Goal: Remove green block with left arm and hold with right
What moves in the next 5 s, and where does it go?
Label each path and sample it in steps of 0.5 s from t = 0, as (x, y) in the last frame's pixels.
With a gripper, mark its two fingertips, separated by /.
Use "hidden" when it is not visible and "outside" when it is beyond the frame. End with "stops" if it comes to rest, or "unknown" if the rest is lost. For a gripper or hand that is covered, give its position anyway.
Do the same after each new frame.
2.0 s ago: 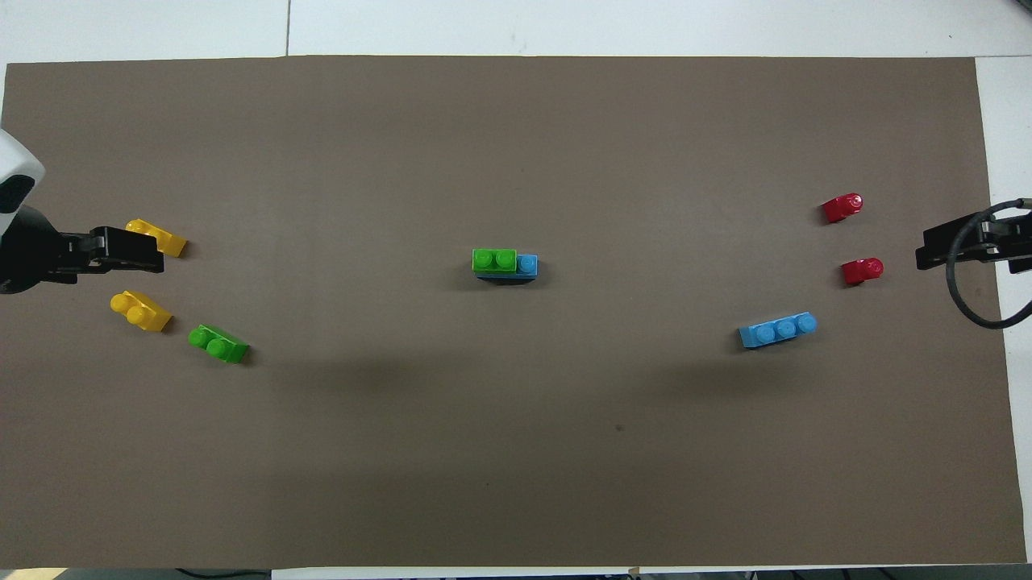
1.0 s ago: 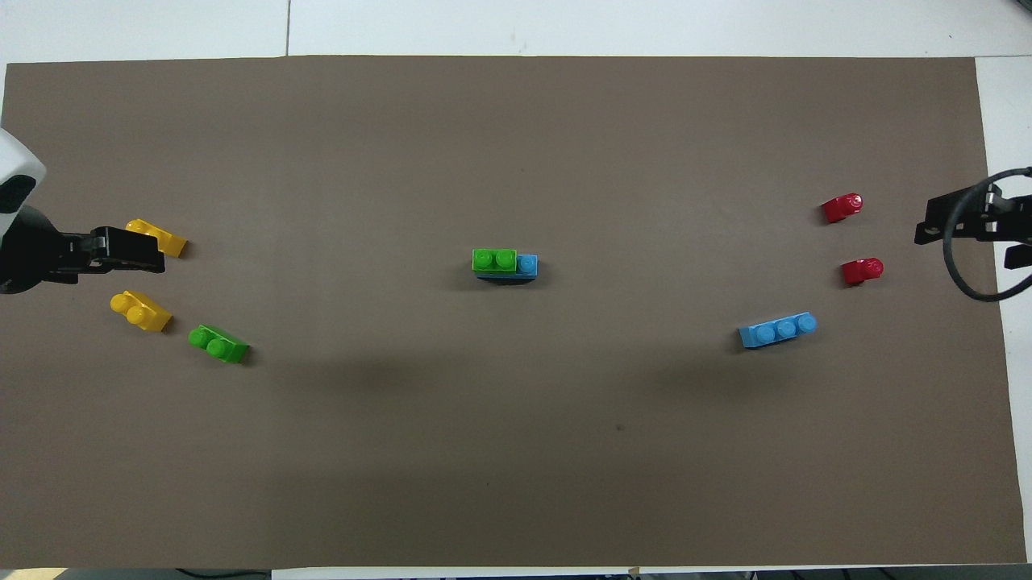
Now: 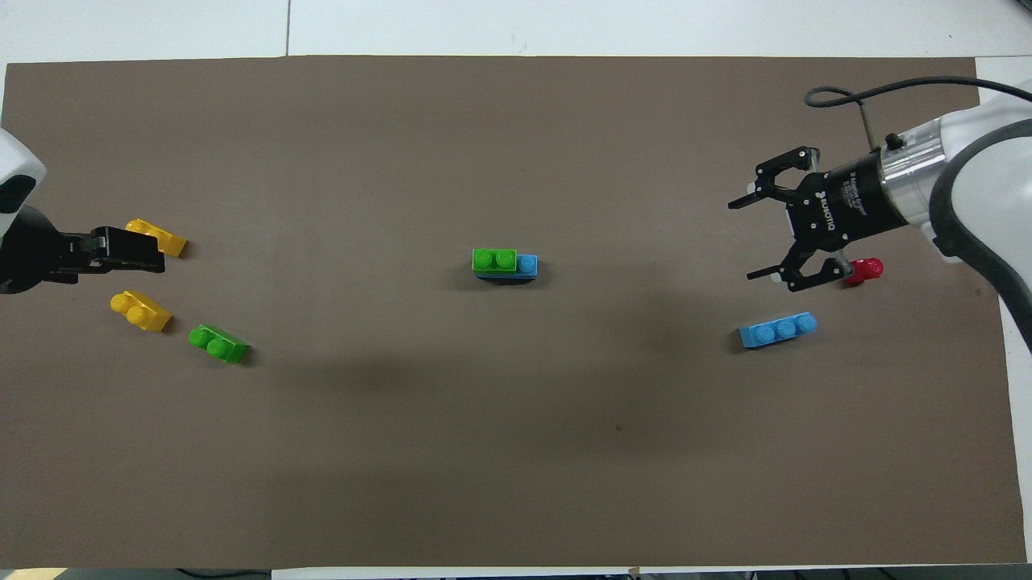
robot's left gripper: (155, 261)/(72, 272) (161, 256)/(80, 277) (217, 242)/(147, 285) (279, 233)/(233, 296) (368, 235)/(358, 305) (424, 230)/(431, 295) (465, 237)/(477, 296) (476, 235)/(490, 294) (482, 237)/(496, 294) (483, 240)/(497, 297) (485, 246)/(496, 294)
robot's right gripper: (751, 273)/(733, 209) (666, 277)/(656, 218) (615, 286)/(610, 230) (576, 289)/(574, 234) (549, 289)/(550, 237) (532, 292)/(535, 240) (527, 294)/(529, 243) (529, 295)/(531, 246) (527, 290)/(529, 250) (525, 277)/(527, 256) (524, 275)/(525, 255)

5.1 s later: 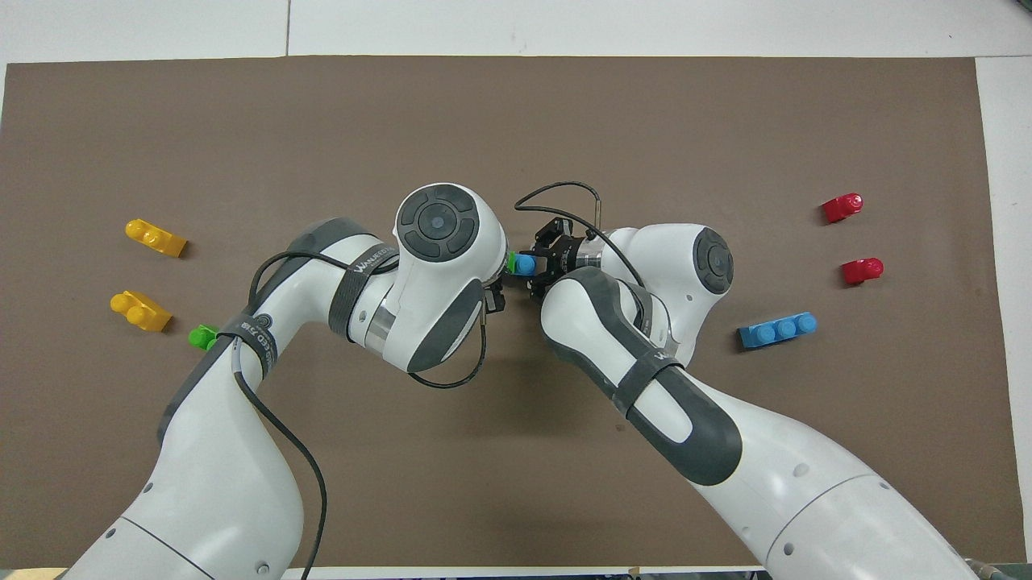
green block: (495, 259) (493, 259) (462, 248) (387, 246) (306, 248) (270, 251) (265, 259) (259, 261) (246, 259) stops
long blue block: (505, 266) (505, 266) (503, 264) (570, 230) (707, 197) (755, 223) (753, 236) stops
robot's left gripper: (486, 247)/(494, 285) (485, 249)/(490, 272) (450, 240)/(456, 264) (378, 230)/(376, 255) (296, 231)/(287, 253) (267, 232)/(257, 253) (259, 243)/(249, 262) (257, 245)/(246, 263) (240, 241)/(229, 259) (242, 223)/(212, 269) (214, 207)/(168, 253)
robot's right gripper: (523, 275)/(525, 255) (523, 275)/(525, 255) (523, 275)/(524, 255) (577, 233)/(577, 211) (731, 211)/(730, 189) (766, 238)/(765, 217) (764, 250)/(762, 230) (766, 250)/(765, 230) (786, 251)/(782, 194) (834, 235)/(823, 172) (921, 221)/(879, 162)

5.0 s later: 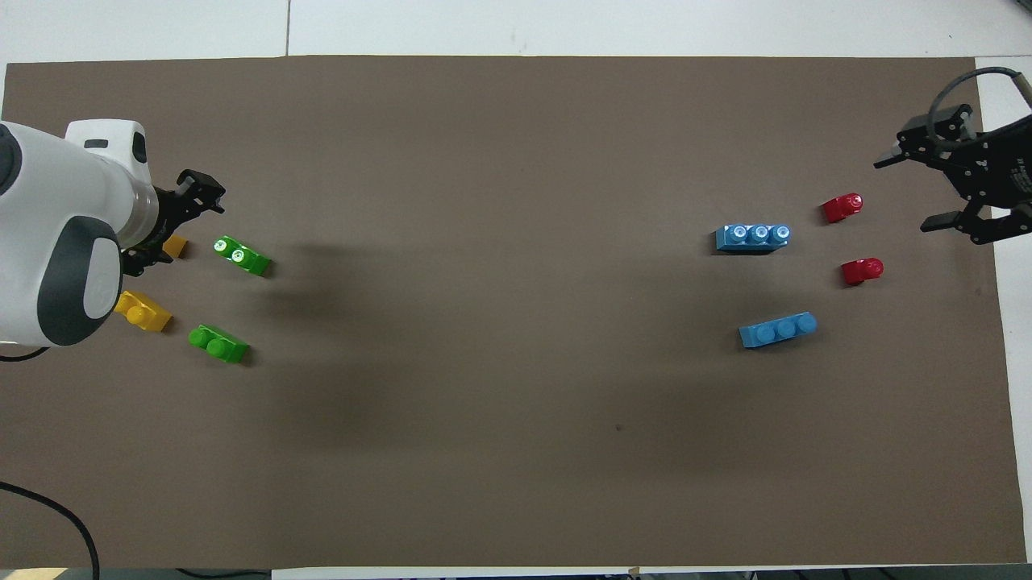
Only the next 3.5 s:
robot's left gripper: (213, 206)/(166, 253) (184, 216)/(110, 241) (155, 265)/(70, 272) (147, 293)/(60, 298) (153, 288)/(68, 294) stops
robot's right gripper: (925, 222)/(882, 164) (993, 262)/(910, 237) (1000, 270)/(910, 265) (1005, 272)/(914, 267) (1008, 271)/(915, 270) stops

